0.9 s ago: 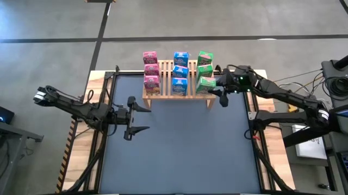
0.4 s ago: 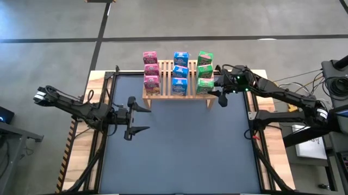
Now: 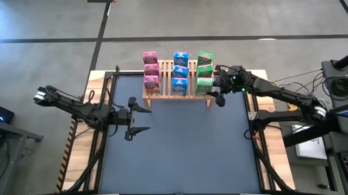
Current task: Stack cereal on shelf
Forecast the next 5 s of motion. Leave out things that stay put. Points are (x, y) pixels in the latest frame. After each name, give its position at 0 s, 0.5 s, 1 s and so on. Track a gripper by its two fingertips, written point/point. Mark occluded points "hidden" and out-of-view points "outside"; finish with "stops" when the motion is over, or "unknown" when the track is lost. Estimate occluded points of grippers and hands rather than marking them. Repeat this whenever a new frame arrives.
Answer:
robot's left gripper: (152, 113)/(151, 127) (152, 113)/(151, 128) (152, 113)/(151, 128) (144, 106)/(145, 119) (137, 107)/(137, 109) (129, 106)/(129, 107) (130, 109)/(130, 109) (133, 113)/(133, 113) (136, 116)/(136, 116) stops
robot's right gripper: (206, 93)/(207, 86) (209, 91)/(211, 84) (215, 93)/(217, 86) (216, 100)/(217, 95) (211, 113)/(211, 111) (229, 108)/(229, 108) (224, 112)/(224, 112) (220, 116)/(220, 116) stops

